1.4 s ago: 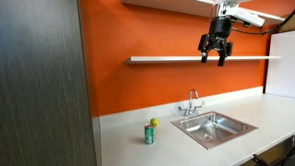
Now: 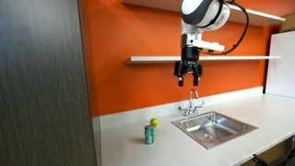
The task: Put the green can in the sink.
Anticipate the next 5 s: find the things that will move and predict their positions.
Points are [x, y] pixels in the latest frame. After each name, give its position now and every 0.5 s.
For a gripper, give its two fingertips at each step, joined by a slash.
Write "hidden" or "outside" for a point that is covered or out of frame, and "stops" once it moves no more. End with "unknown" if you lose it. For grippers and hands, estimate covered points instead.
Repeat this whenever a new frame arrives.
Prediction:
gripper: [195, 86]/[182, 86] [184, 94]/[172, 95] [177, 104]/[165, 106] [170, 113]/[159, 116] [166, 119]/[155, 122] [162, 125]/[151, 129] [160, 128]/[149, 133] [160, 129]/[149, 134] [159, 128]/[149, 134] [158, 127]/[148, 132] [157, 126]/[147, 130]

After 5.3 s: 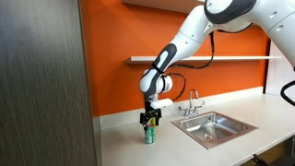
green can: [149, 134] [149, 134] [149, 134] [149, 134] [149, 133] [149, 131] [154, 127] [164, 123] [177, 119] [189, 115] [195, 116]
gripper: [156, 125]/[146, 130] [156, 126]/[146, 131] [155, 128]/[145, 133] [154, 130]/[146, 134] [153, 131]/[147, 134] [153, 128]/[147, 131] [157, 124]/[150, 128] [167, 119]/[160, 122] [180, 116]/[173, 118] [194, 114]/[186, 115] [203, 112]/[195, 113]

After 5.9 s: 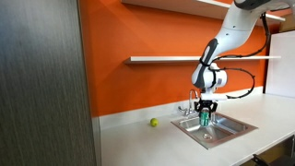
green can: [204, 118] [205, 124] [205, 129] [205, 132] [205, 135] [205, 137] stops
gripper: [209, 117]/[200, 117] [210, 123]/[202, 123] [210, 128]/[202, 128] [209, 132]/[201, 132] [209, 135]/[200, 135] [209, 138]/[200, 138] [209, 139]/[201, 139] [210, 139]/[200, 139] [211, 136]/[198, 136] [209, 131]/[196, 130] [209, 126]/[196, 126]

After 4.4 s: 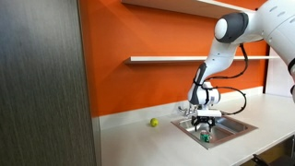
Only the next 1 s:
gripper: [209, 132]/[197, 131] [209, 127]/[196, 127] [209, 125]/[197, 125]

